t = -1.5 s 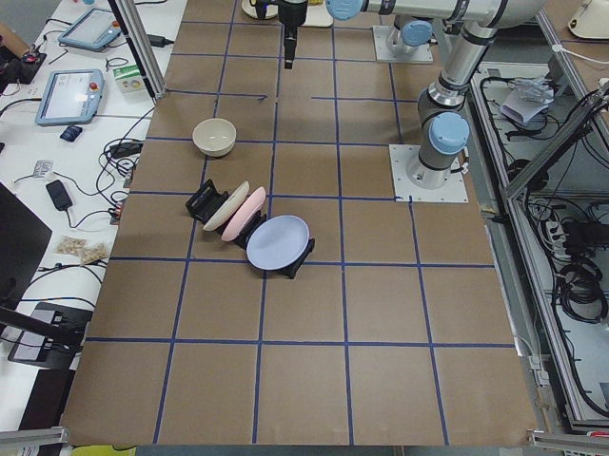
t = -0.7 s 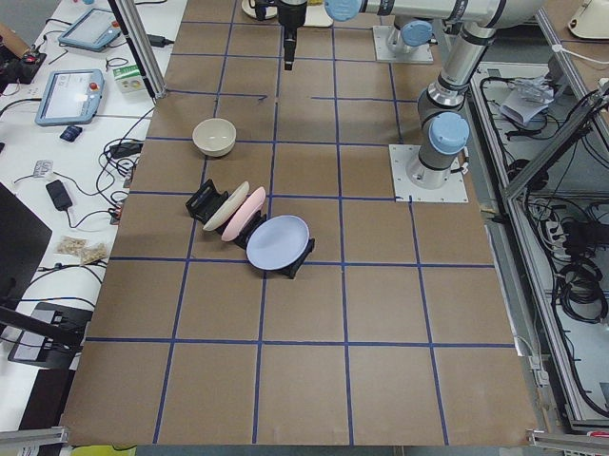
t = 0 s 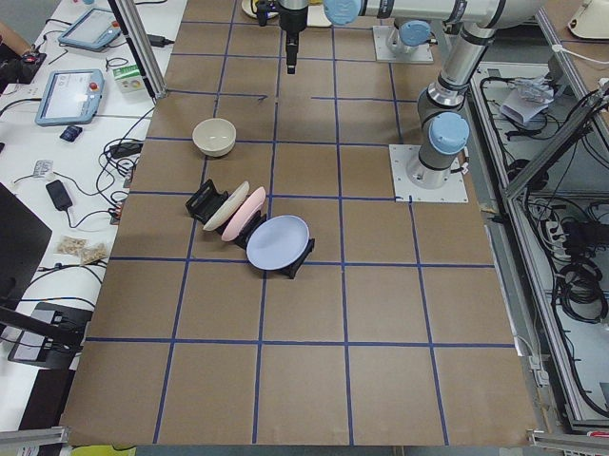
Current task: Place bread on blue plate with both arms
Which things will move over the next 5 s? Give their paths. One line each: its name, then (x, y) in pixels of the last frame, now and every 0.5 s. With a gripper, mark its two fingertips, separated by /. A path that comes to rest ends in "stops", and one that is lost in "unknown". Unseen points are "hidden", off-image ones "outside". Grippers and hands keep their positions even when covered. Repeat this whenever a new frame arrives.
robot's left gripper: (291, 74)/(292, 56) (288, 79)/(289, 61) (284, 78)/(285, 60) (285, 71)/(286, 52) (281, 81)/(283, 62) (294, 176)/(284, 152) (322, 250)/(304, 225) (306, 265)/(287, 241) (300, 271)/(280, 248) stops
robot's right gripper: outside outside outside outside outside outside (311, 3)/outside (310, 4)/outside outside outside outside

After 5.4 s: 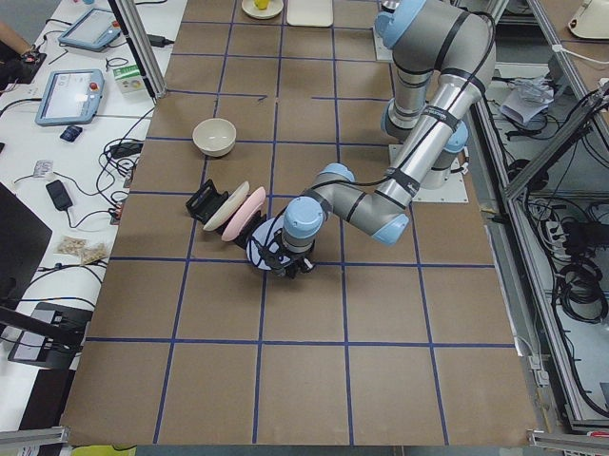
blue plate: (278, 242) (279, 244) (279, 231) (278, 192) (275, 155) (261, 127) (265, 97) (272, 95) (280, 96) stops
yellow ridged bread: hidden hidden hidden hidden hidden hidden (282, 9) (279, 27) (276, 47) (277, 63) (279, 78)
robot's left gripper: (297, 266)/(286, 254) (296, 263)/(296, 263) (299, 260)/(299, 260) (315, 231)/(315, 231) (288, 172)/(288, 172) (273, 140)/(273, 140) (275, 110)/(275, 110) (282, 112)/(282, 112) (287, 106)/(287, 106) (277, 113)/(273, 98) (270, 102)/(269, 81)
robot's right gripper: outside outside outside outside outside outside (285, 13)/(285, 12) (280, 37)/(281, 36) (278, 55)/(279, 53) (278, 70)/(279, 69) (280, 88)/(281, 86)

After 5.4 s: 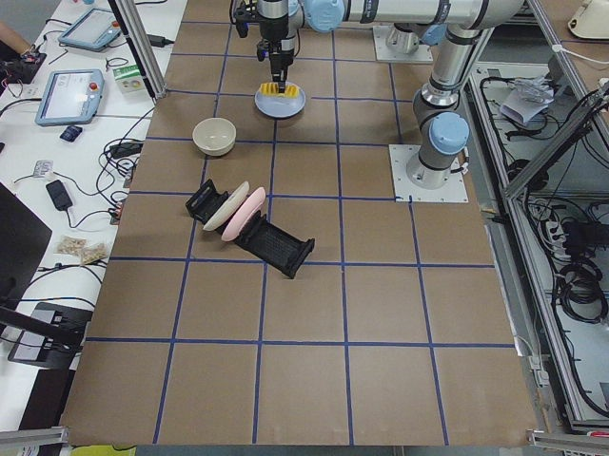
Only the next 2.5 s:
robot's left gripper: (277, 82)/(276, 62) (283, 80)/(283, 60) (285, 82)/(287, 64) (282, 69)/(285, 49) (283, 76)/(285, 56) (277, 81)/(279, 61)
robot's right gripper: (282, 95)/(282, 93) (282, 99)/(283, 90) (283, 63)/(284, 49) (286, 12)/outside outside outside

